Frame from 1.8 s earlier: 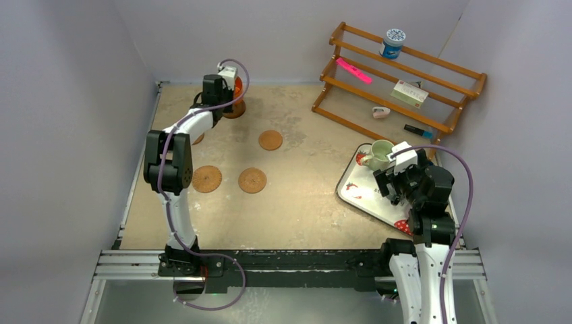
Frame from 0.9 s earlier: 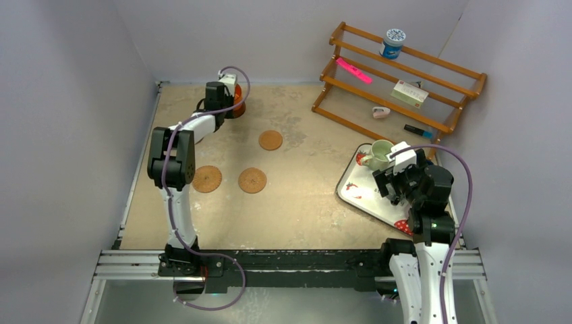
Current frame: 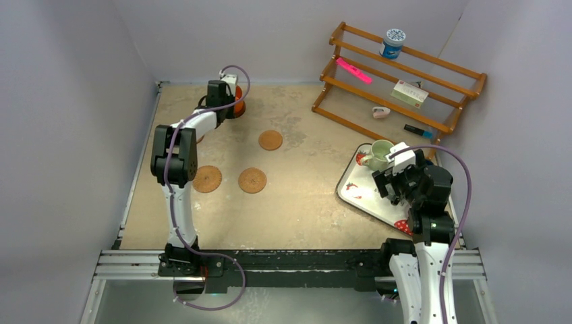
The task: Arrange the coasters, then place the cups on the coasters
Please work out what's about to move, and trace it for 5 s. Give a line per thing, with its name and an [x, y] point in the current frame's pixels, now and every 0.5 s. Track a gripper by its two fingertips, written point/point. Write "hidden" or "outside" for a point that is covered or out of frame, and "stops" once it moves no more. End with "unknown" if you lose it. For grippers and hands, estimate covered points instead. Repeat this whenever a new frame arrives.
robot's left gripper: [228, 109]/[231, 110] [228, 109]/[231, 110] [228, 110]/[231, 110] [227, 110]/[230, 110] [228, 110]/[231, 110] [229, 110]/[232, 110] [229, 110]/[232, 111] [229, 111]/[232, 111] [228, 111]/[232, 112] [220, 110]/[240, 111] [217, 105]/[239, 107]

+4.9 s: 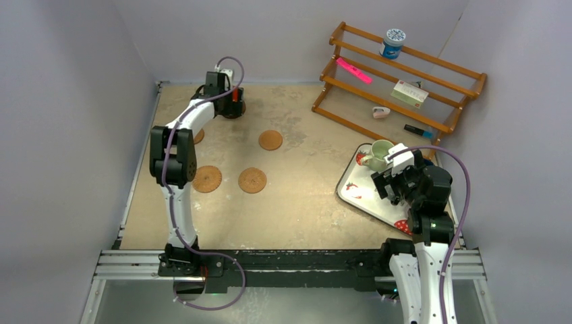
robot's left gripper: [218, 109]/[239, 111] [210, 90]/[234, 94] [207, 98]/[232, 105] [217, 106]/[240, 118] [217, 111]/[240, 123] [198, 113]/[224, 126] [210, 125]/[233, 141] [218, 128]/[238, 147] [222, 131]/[241, 150] stops
robot's right gripper: [376, 176]/[403, 161] [376, 176]/[403, 162] [393, 137]/[428, 132] [397, 129]/[431, 129] [387, 125]/[418, 120] [372, 146]/[401, 133] [366, 161]/[390, 141] [370, 151]/[393, 134] [375, 139]/[400, 127] [376, 139]/[401, 133] [378, 142]/[402, 138]

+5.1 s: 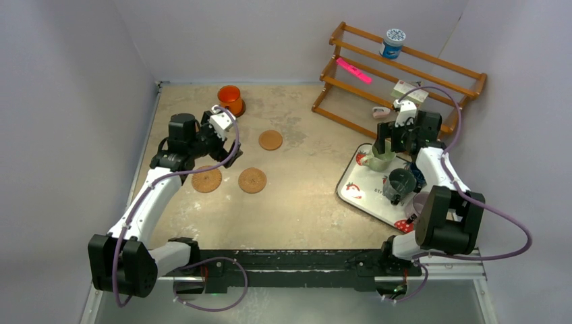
light green mug: [379, 156] [379, 156] [379, 156] [379, 156] [378, 156] [376, 156] [366, 150] [348, 146] [330, 145] [312, 145] [310, 145]
robot's left gripper: [224, 132]/[242, 152] [225, 133]/[243, 152] [226, 134]/[243, 153] [226, 134]/[244, 153] [226, 134]/[244, 153] [227, 135]/[244, 154] [227, 135]/[245, 154] [226, 135]/[244, 154] [207, 125]/[230, 141] [213, 112]/[236, 127] [267, 117]/[281, 138]
robot's right gripper: [375, 144]/[399, 139] [374, 145]/[397, 140] [372, 149]/[394, 143] [372, 150]/[393, 144] [370, 152]/[391, 144] [369, 152]/[390, 144] [365, 151]/[385, 142] [332, 133]/[350, 118] [311, 143]/[327, 129] [300, 142]/[319, 130] [307, 125]/[328, 111]

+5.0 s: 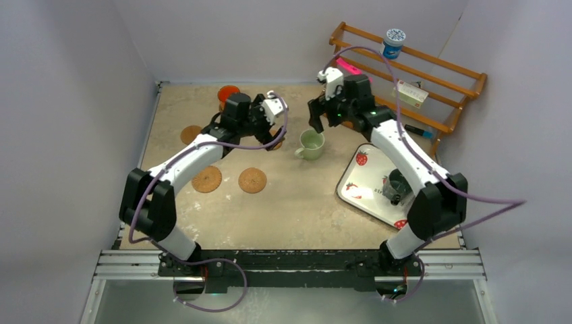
light green mug: [310, 145] [310, 145] [310, 145] [310, 144] [309, 141] [291, 123] [248, 112] [211, 107] [195, 110] [189, 114] [188, 117]
robot's left gripper: [271, 116]/[285, 138] [296, 135]/[304, 155] [297, 142]/[305, 157] [302, 148]/[303, 150] [300, 148]/[301, 151] [280, 122]/[282, 125] [232, 121]/[235, 123] [203, 119]/[207, 121] [189, 120]/[193, 121] [184, 124]/[188, 124] [184, 126]/[187, 126]
robot's right gripper: [311, 122]/[332, 109] [353, 133]/[376, 121] [360, 146]/[381, 132] [359, 148]/[380, 132] [359, 149]/[380, 133] [359, 149]/[380, 133] [359, 152]/[380, 135] [359, 152]/[379, 135] [358, 156]/[378, 138] [355, 157]/[374, 140] [354, 158]/[373, 141]

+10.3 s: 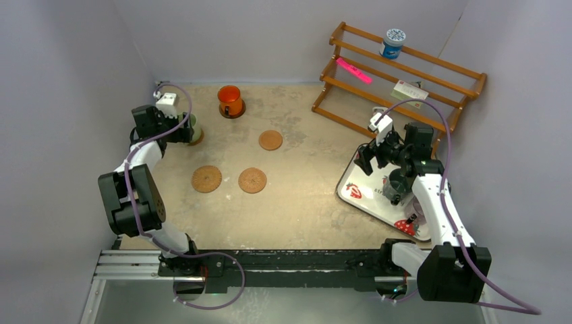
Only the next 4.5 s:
robot's left gripper: [173, 128]/[193, 131] [169, 122]/[193, 127] [171, 128]/[196, 134] [173, 129]/[198, 136] [175, 131]/[199, 138] stops
robot's right gripper: [355, 160]/[373, 142] [364, 161]/[386, 146] [384, 165]/[409, 151] [414, 175]/[440, 162] [425, 188]/[450, 174] [421, 202]/[443, 188] [420, 201]/[442, 188] [414, 204]/[434, 190] [413, 208]/[433, 193] [414, 209]/[434, 195]

